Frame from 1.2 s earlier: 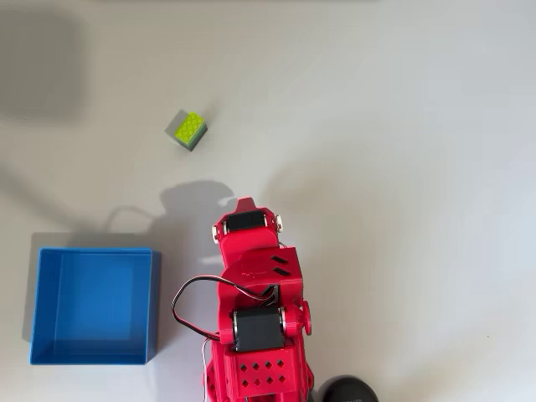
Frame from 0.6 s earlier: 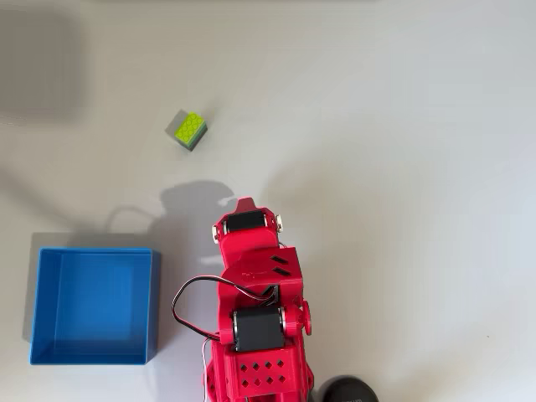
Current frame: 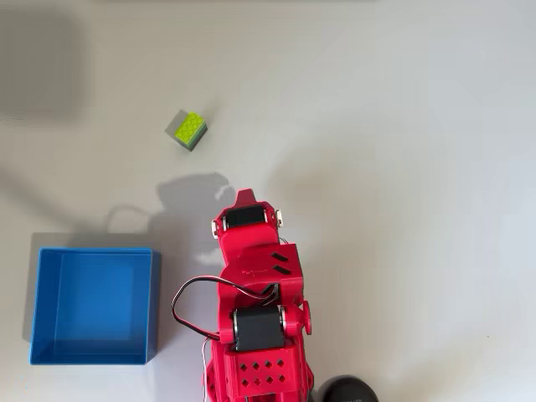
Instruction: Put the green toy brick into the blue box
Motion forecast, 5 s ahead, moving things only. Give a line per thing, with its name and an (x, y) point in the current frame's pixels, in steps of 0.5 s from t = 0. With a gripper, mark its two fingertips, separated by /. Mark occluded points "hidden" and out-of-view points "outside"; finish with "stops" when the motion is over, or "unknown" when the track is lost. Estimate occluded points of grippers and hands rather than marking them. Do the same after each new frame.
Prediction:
red robot gripper: (245, 190)/(245, 196) (234, 179)/(236, 185) (215, 152)/(219, 159) (197, 130)/(210, 148) (186, 118)/(206, 148) (184, 119)/(203, 146) (184, 121)/(200, 143) (183, 124)/(197, 140) (156, 163)/(167, 181) (121, 211)/(129, 232) (92, 258)/(96, 281)

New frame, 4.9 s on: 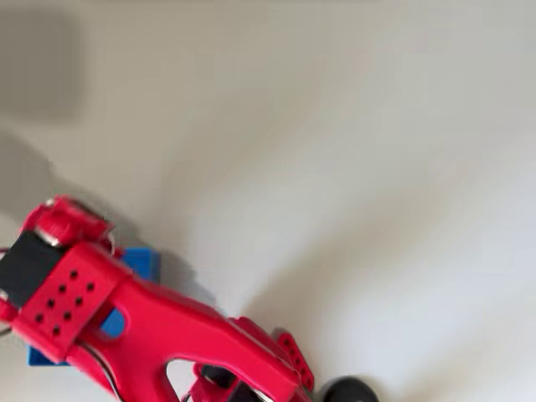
green toy brick: hidden hidden (97, 300) (122, 301) (127, 301) stops
red robot gripper: (94, 250)/(99, 273) (86, 290)/(85, 315) (96, 287)/(95, 312) (98, 284)/(94, 323) (85, 272)/(82, 316) (130, 215)/(144, 241) (204, 177)/(210, 188) (236, 188)/(238, 194) (246, 196)/(247, 202) stops

